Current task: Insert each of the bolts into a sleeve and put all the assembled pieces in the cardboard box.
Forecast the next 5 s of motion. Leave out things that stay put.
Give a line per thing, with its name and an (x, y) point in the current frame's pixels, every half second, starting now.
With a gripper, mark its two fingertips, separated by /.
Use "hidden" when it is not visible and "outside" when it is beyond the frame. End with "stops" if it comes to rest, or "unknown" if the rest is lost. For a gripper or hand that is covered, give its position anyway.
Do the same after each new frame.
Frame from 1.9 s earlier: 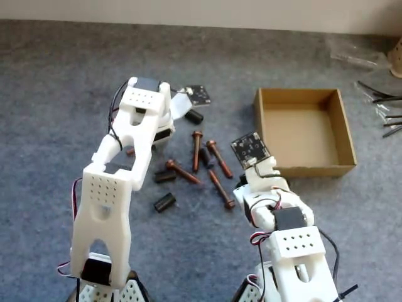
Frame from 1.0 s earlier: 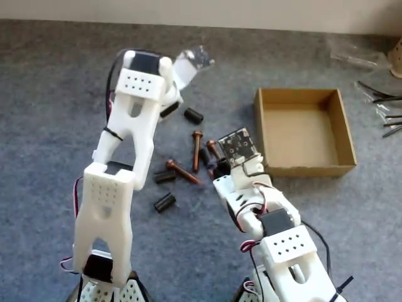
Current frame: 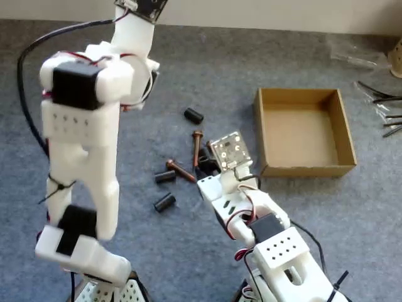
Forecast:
copper bolt: (127, 104) (138, 98) (138, 109) (138, 120) (145, 119) (166, 135) (172, 145) (175, 147) (176, 147) (178, 151) (180, 158)
black sleeve: (206, 165) (205, 164) (203, 155) (200, 147) (184, 157) (188, 158) (189, 161) (187, 164) (187, 164) (187, 164) hidden
left gripper: (119, 85)/(129, 89) (133, 79)/(145, 84) (129, 92)/(143, 94) (125, 106)/(141, 104) (131, 106)/(148, 103) (154, 118)/(171, 116) (160, 128)/(178, 128) (163, 130)/(180, 130) (163, 131)/(180, 131) (166, 134)/(184, 135) (170, 139)/(192, 144)
right gripper: (198, 168)/(212, 162) (197, 167)/(212, 160) (194, 157)/(209, 152) (192, 148)/(206, 143) (176, 159)/(189, 150) (179, 160)/(194, 150) (180, 162)/(194, 152) (177, 165)/(190, 154) stops

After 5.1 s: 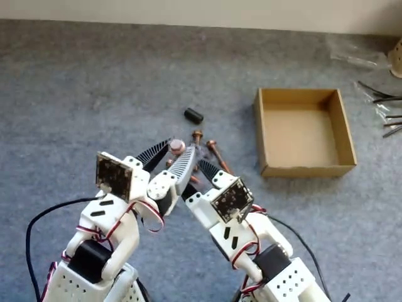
copper bolt: (181, 159) (187, 166) (215, 159) (241, 140) (267, 121) hidden hidden hidden hidden (274, 140) (268, 140)
black sleeve: hidden hidden (214, 159) (240, 139) (267, 120) hidden hidden hidden hidden (273, 134) (268, 133)
left gripper: (171, 140)/(194, 145) (164, 134)/(199, 146) (148, 128)/(157, 131) (143, 135)/(150, 137) (138, 142)/(143, 143) (127, 146)/(132, 147) (112, 149)/(118, 149) (109, 150)/(115, 149) (109, 150)/(116, 149) (110, 150)/(117, 150) (106, 150)/(113, 150)
right gripper: (178, 166)/(191, 156) (179, 167)/(193, 157) (205, 158)/(220, 149) (232, 140)/(247, 134) (260, 122)/(274, 119) (272, 117)/(286, 116) (275, 121)/(287, 121) (273, 126)/(287, 126) (271, 126)/(289, 126) (273, 121)/(293, 121) (267, 115)/(288, 114)

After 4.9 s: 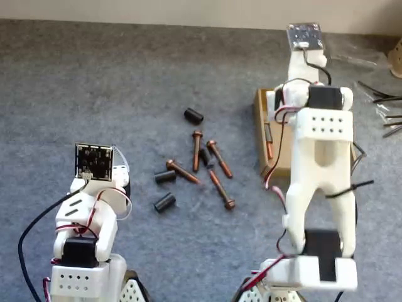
left gripper: (110, 150)/(116, 150) (92, 151)/(98, 150) (79, 153)/(85, 152) (69, 157)/(75, 155) stops
right gripper: (277, 111)/(298, 112) (229, 129)/(249, 123) (212, 147)/(231, 139) (200, 155)/(217, 146) (196, 154)/(213, 145) (196, 156)/(213, 147) (197, 158)/(214, 149) (198, 160)/(214, 151) stops

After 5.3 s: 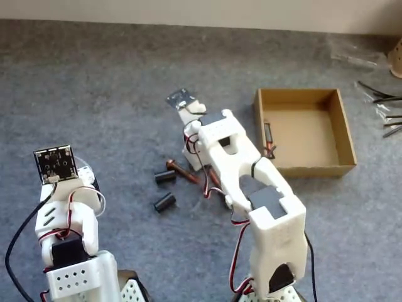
black sleeve: (206, 157) (207, 159) (207, 154) hidden hidden (225, 145) (230, 151) (239, 160) (244, 163) (248, 164) (252, 165)
left gripper: (70, 159)/(76, 158) (70, 159)/(77, 158) (70, 159)/(77, 158) (80, 159)/(87, 157) (94, 162)/(101, 162) (99, 164)/(106, 164) (106, 160)/(113, 161) (117, 155)/(125, 156) (136, 150)/(146, 151) (157, 144)/(169, 146) (179, 139)/(193, 141)
right gripper: (199, 160)/(212, 154) (201, 159)/(212, 154) (201, 154)/(212, 149) (205, 129)/(216, 124) (211, 132)/(223, 126) (217, 143)/(230, 137) (223, 155)/(237, 149) (231, 165)/(246, 160) (236, 167)/(251, 163) (240, 168)/(255, 164) (244, 169)/(259, 165)

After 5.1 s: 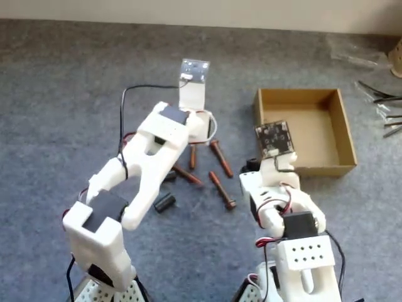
black sleeve: (253, 165) (253, 165) (253, 165) (253, 165) (252, 169) (250, 169) (244, 170) (239, 171) (225, 170) (209, 166) (201, 161)
copper bolt: (193, 148) (193, 148) (193, 148) (193, 148) (195, 145) (191, 150) (185, 143) (183, 135) hidden (157, 143) (146, 137)
left gripper: (183, 138)/(197, 140) (183, 138)/(199, 140) (184, 138)/(202, 140) (187, 138)/(203, 140) (191, 135)/(202, 136) (189, 137)/(198, 139) (185, 130)/(194, 132) (179, 124)/(188, 126) (165, 127)/(174, 130) (147, 127)/(157, 129) (133, 121)/(146, 121)
right gripper: (244, 169)/(260, 165) (244, 169)/(260, 165) (244, 169)/(260, 165) (244, 169)/(260, 165) (243, 172)/(259, 168) (241, 173)/(257, 169) (235, 175)/(251, 169) (231, 175)/(246, 169) (217, 173)/(232, 166) (201, 169)/(216, 161) (192, 162)/(207, 154)

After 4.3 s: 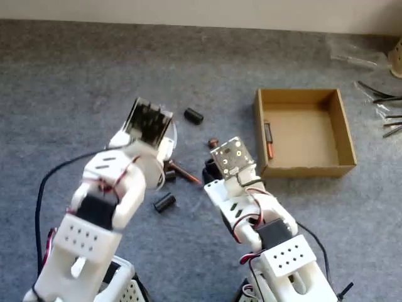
black sleeve: (213, 168) (204, 163) (195, 158) (185, 161) (184, 163) (183, 170) (182, 177) (182, 175) (183, 171) stops
copper bolt: (161, 146) (150, 139) (139, 133) (165, 143) (171, 145) (172, 148) (173, 150) (174, 150) (175, 150) (176, 152) (180, 163)
left gripper: (153, 129)/(162, 132) (139, 123)/(150, 124) (125, 118)/(139, 116) (151, 127)/(167, 127) (157, 129)/(173, 130) (159, 130)/(176, 131) (161, 131)/(178, 132) (162, 131)/(179, 132) (163, 132)/(180, 134) (163, 133)/(186, 137) (160, 129)/(194, 138)
right gripper: (205, 171)/(219, 164) (196, 165)/(210, 157) (187, 159)/(202, 150) (176, 163)/(190, 153) (175, 166)/(189, 155) (173, 173)/(187, 161) (171, 179)/(184, 166) (172, 177)/(185, 164) (173, 173)/(186, 160) (175, 169)/(187, 157) (175, 170)/(189, 157)

